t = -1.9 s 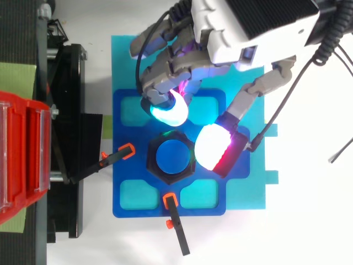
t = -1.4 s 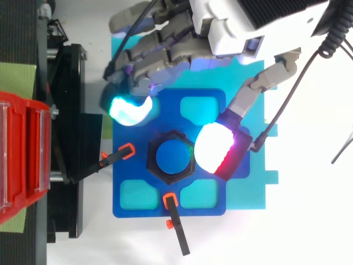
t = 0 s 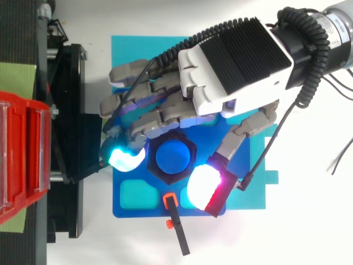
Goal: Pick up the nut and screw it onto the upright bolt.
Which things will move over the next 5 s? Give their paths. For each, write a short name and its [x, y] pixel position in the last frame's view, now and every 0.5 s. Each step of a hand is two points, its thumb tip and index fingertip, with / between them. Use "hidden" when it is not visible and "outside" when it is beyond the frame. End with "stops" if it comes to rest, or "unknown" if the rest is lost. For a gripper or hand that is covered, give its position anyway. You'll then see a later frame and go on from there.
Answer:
five-fingered robot hand: [198, 198]/[135, 150] [199, 188]/[139, 140] [201, 179]/[143, 130] [202, 169]/[148, 121] [204, 155]/[161, 109] [203, 163]/[152, 113] [200, 191]/[129, 133] [198, 203]/[131, 150] [199, 200]/[134, 149] [200, 188]/[138, 136] [201, 175]/[146, 121]

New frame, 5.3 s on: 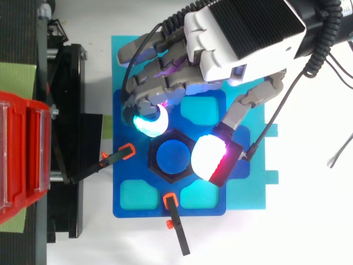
five-fingered robot hand: [202, 168]/[151, 115] [205, 158]/[164, 109] [207, 153]/[142, 100] [205, 176]/[138, 123] [203, 180]/[141, 128] [203, 181]/[145, 129] [205, 167]/[150, 120] [206, 163]/[153, 116] [206, 162]/[155, 114] [206, 163]/[155, 114] [206, 165]/[154, 113]

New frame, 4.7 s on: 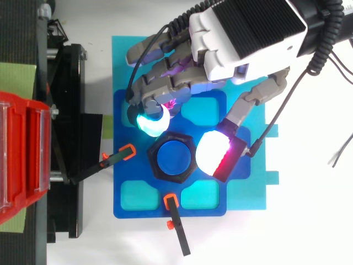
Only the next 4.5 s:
five-fingered robot hand: [206, 165]/[154, 114] [206, 166]/[153, 113] [207, 166]/[151, 113] [219, 156]/[151, 99] outside outside outside outside outside outside

